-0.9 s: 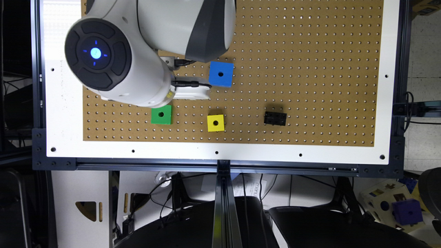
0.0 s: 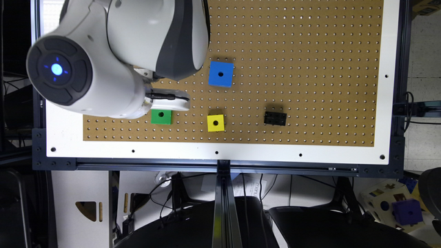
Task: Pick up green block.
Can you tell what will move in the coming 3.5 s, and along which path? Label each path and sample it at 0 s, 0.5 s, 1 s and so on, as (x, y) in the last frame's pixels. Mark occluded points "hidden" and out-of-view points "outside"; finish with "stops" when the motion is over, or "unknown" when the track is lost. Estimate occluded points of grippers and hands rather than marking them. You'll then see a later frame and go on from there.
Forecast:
green block: (161, 114) (161, 114) (161, 114) (161, 114) (160, 114) (156, 114) (151, 113) (145, 112)
gripper: (157, 104) (161, 108) (152, 115) (158, 115) (158, 114) (155, 113) (146, 112) (144, 111)

